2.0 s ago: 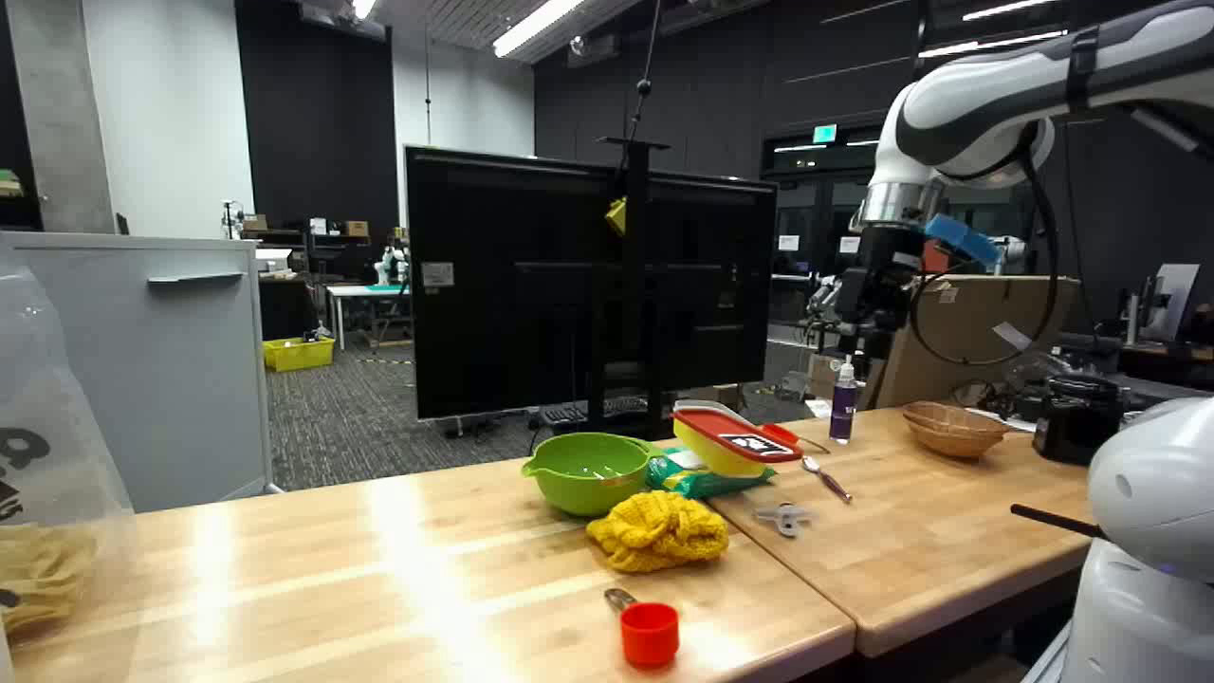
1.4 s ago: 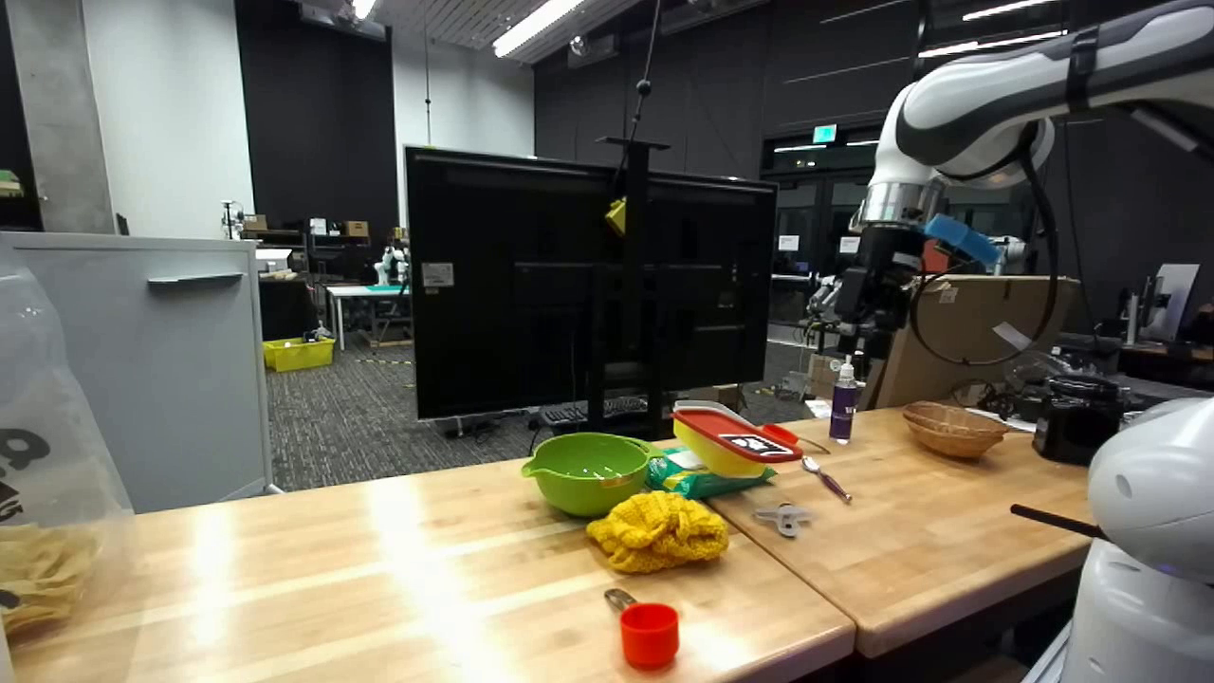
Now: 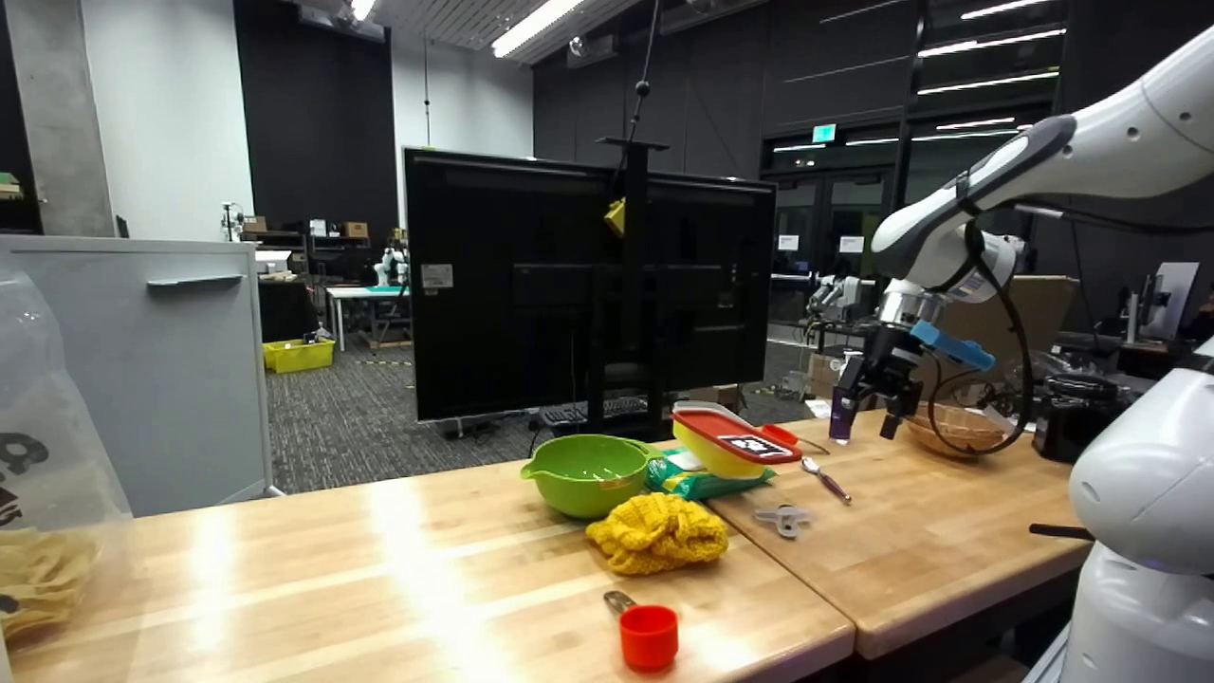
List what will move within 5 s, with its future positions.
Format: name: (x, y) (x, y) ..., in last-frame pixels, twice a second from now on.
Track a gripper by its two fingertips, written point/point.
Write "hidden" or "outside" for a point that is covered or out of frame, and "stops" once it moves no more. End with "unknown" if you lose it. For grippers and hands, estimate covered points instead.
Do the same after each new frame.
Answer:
gripper: (883, 439)/(846, 427) (881, 440)/(844, 429) (879, 448)/(842, 439) (859, 455)/(822, 458) (861, 458)/(823, 461) (870, 472)/(832, 475) (863, 463)/(825, 466) (858, 470)/(819, 472) (858, 472)/(819, 474) (858, 487)/(819, 492) (853, 489)/(816, 496)

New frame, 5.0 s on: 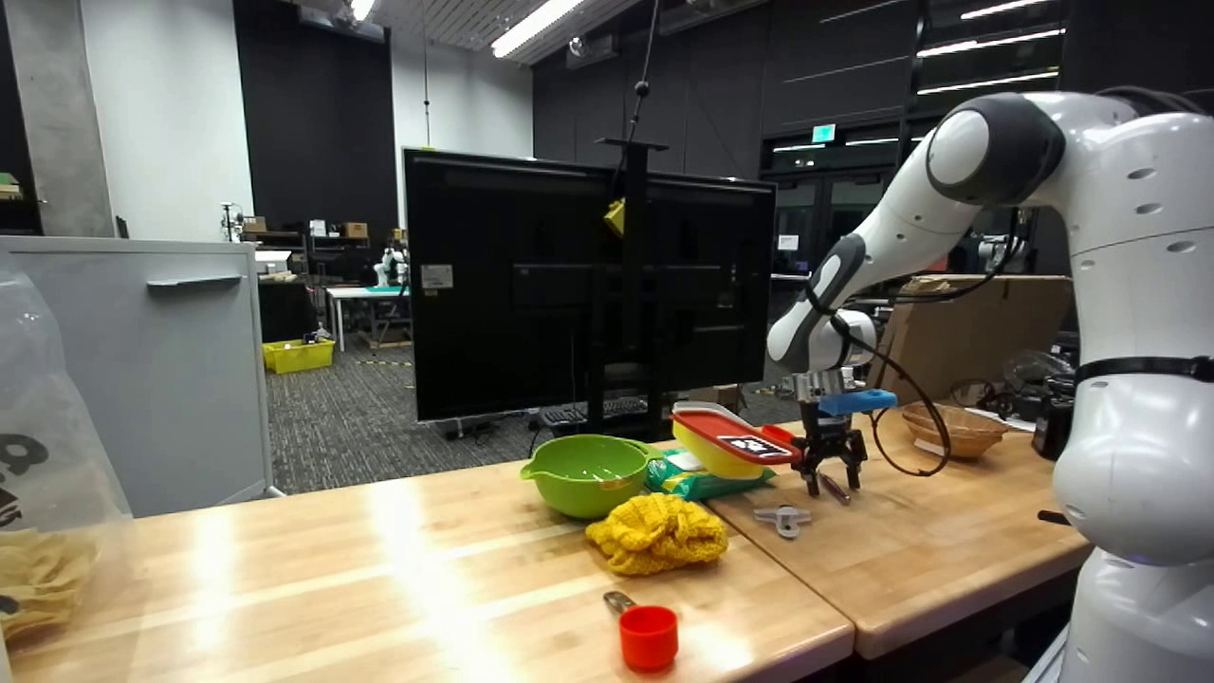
metal spoon with purple handle: (825, 478) (825, 478) (825, 478) (821, 478) (810, 480) (845, 444) (879, 407) (887, 382) (865, 372) (837, 365) (797, 373)
gripper: (853, 489)/(816, 496) (853, 488)/(815, 496) (852, 488)/(815, 496) (836, 491)/(816, 495) (827, 492)/(822, 493) (862, 472)/(856, 473) (911, 410)/(906, 412) (917, 376)/(912, 378) (900, 361)/(897, 363) (861, 360)/(859, 362) (831, 352)/(830, 354)

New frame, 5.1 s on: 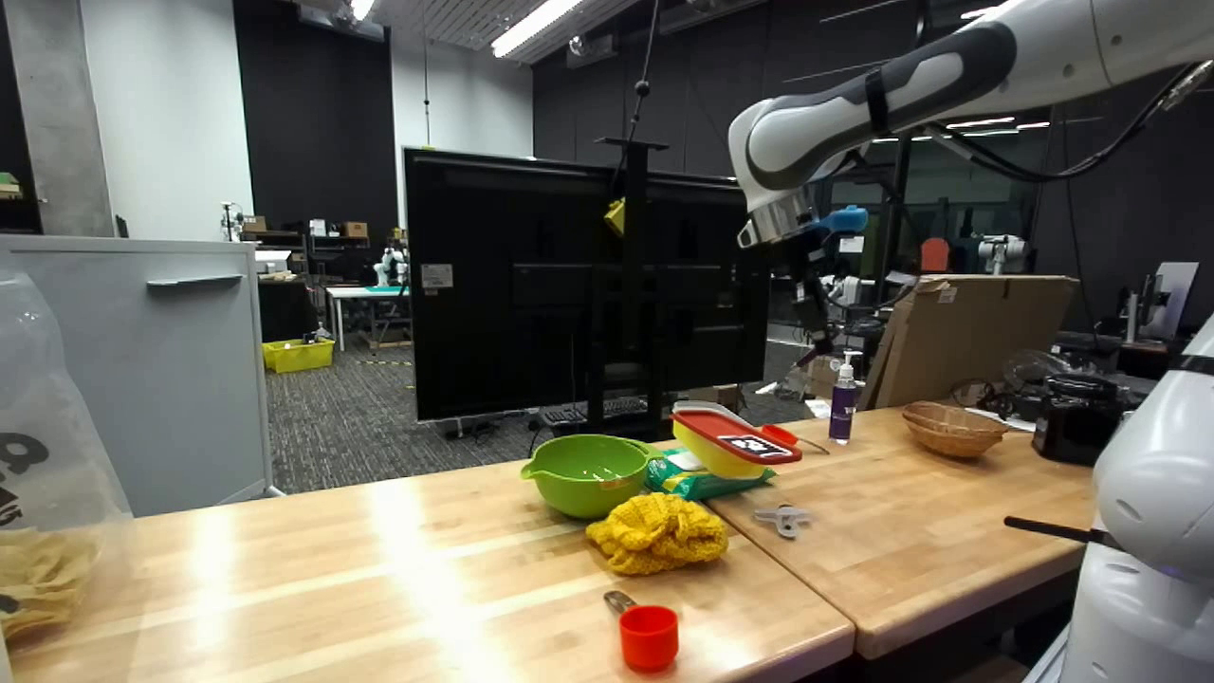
metal spoon with purple handle: (791, 374) (748, 389) (710, 397) (682, 403) (670, 416) (664, 421) (656, 418) (650, 420) (647, 429) (645, 438) (638, 451)
gripper: (825, 353)/(824, 355) (779, 369)/(779, 371) (736, 370)/(736, 372) (707, 375)/(707, 376) (693, 388)/(693, 389) (690, 391)/(690, 392) (679, 382)/(679, 384) (670, 388)/(670, 389) (672, 402)/(672, 403) (673, 413)/(673, 414) (660, 419)/(659, 420)

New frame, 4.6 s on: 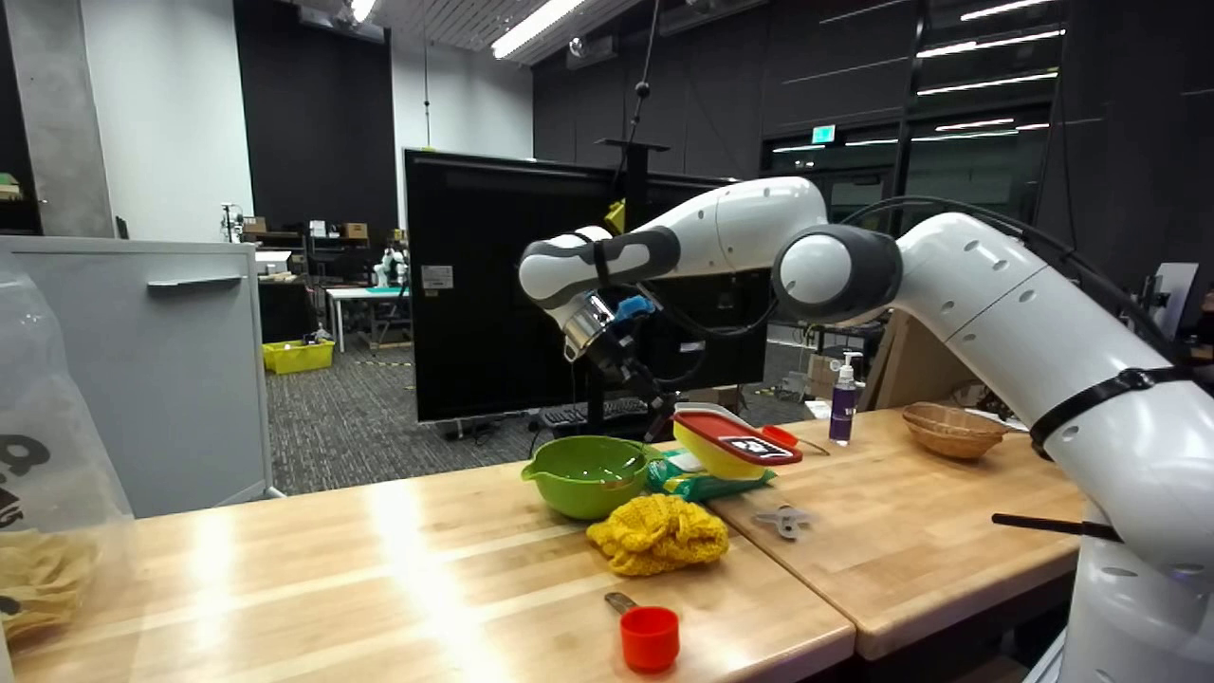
metal spoon with purple handle: (645, 440) (636, 453) (628, 465) (625, 467) (623, 468) (612, 470) (609, 465) (602, 460) (589, 458) (599, 454) (616, 450)
gripper: (671, 413)/(671, 415) (657, 422)/(657, 423) (652, 439)/(651, 441) (654, 445)/(654, 447) (649, 444)/(649, 446) (636, 448)/(636, 450) (631, 441)/(631, 443) (626, 430)/(627, 432) (610, 430)/(611, 433) (611, 422)/(612, 424) (642, 412)/(642, 414)

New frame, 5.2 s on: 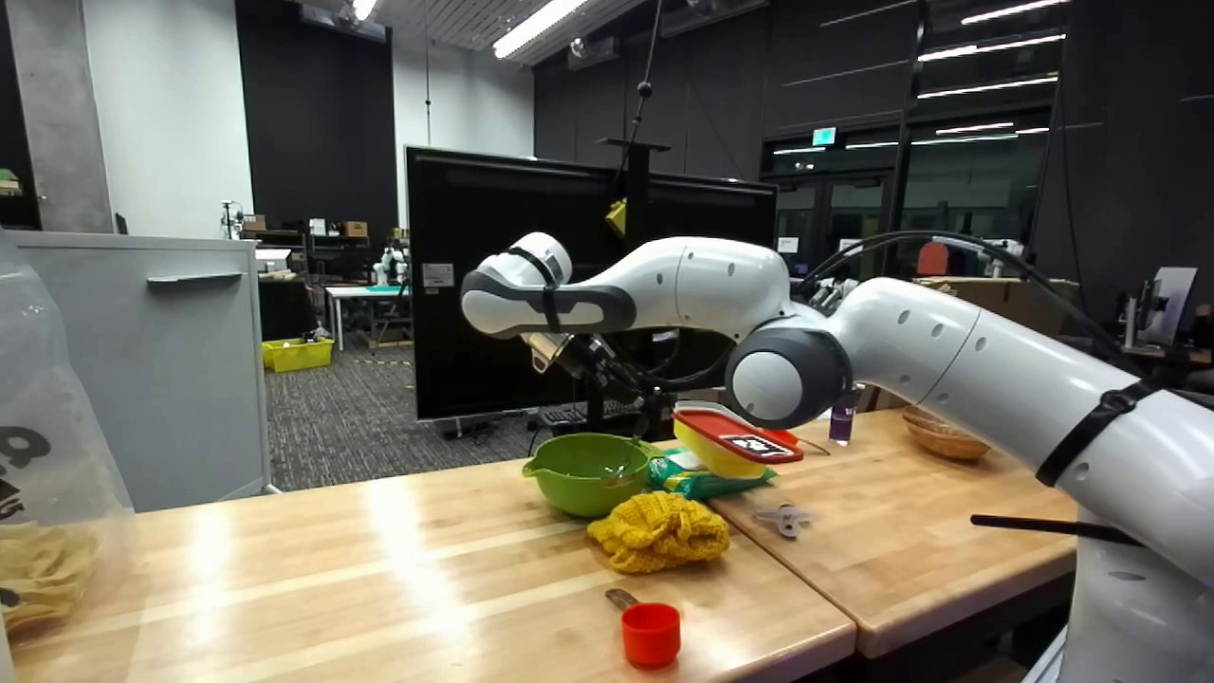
metal spoon with purple handle: (630, 450) (633, 459) (633, 468) (625, 476) (612, 476) (603, 475) (593, 464) (590, 443) (611, 402) (633, 362) (681, 329)
gripper: (654, 411)/(653, 413) (667, 426)/(666, 428) (663, 439)/(663, 440) (654, 445)/(654, 447) (641, 448)/(641, 450) (634, 451)/(635, 453) (621, 438)/(621, 441) (616, 405)/(617, 408) (631, 365)/(631, 368) (646, 341)/(646, 344) (697, 302)/(695, 305)

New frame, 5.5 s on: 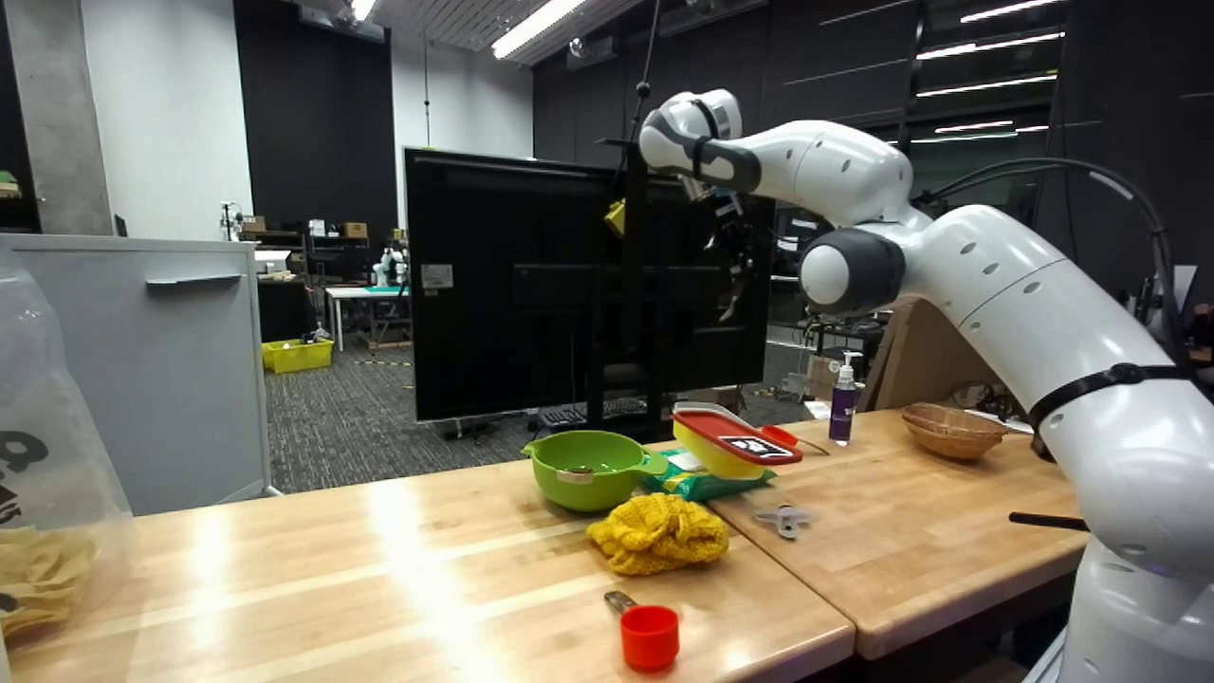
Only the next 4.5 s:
metal spoon with purple handle: (732, 294) (756, 295) (780, 295) (801, 299) (810, 312) (806, 322) (804, 334) stops
gripper: (750, 280)/(747, 282) (786, 270)/(781, 271) (796, 271)/(790, 271) (817, 279)/(812, 278) (827, 287)/(822, 287) (820, 297)/(815, 297) (816, 308)/(811, 308) stops

